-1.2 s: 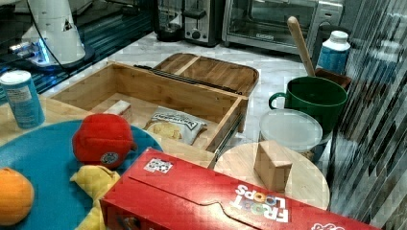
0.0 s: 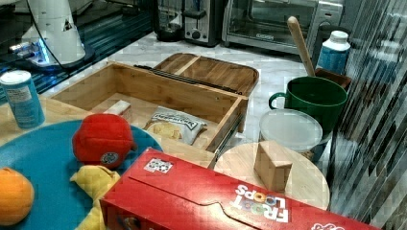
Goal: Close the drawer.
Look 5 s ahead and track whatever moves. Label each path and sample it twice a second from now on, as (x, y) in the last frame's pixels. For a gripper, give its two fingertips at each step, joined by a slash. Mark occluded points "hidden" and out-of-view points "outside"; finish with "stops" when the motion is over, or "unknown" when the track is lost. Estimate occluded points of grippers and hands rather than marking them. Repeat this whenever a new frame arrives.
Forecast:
wooden drawer with black handle: (156, 114) (156, 114) (156, 114) (156, 114) (156, 114) (156, 114) (154, 116) (144, 123) (135, 131) (111, 152) (105, 159)
small bag of chips: (175, 127) (175, 127) (175, 127) (175, 127) (175, 127) (175, 127) (173, 128) (164, 136) (156, 144) hidden hidden
black robot gripper: outside outside (210, 24)/(212, 22) (206, 41)/(208, 39) (199, 58)/(202, 57) (192, 76)/(195, 74) (186, 82)/(189, 80) (177, 89)/(181, 86) (169, 95)/(172, 93) (153, 114)/(156, 111) (146, 121)/(150, 118)

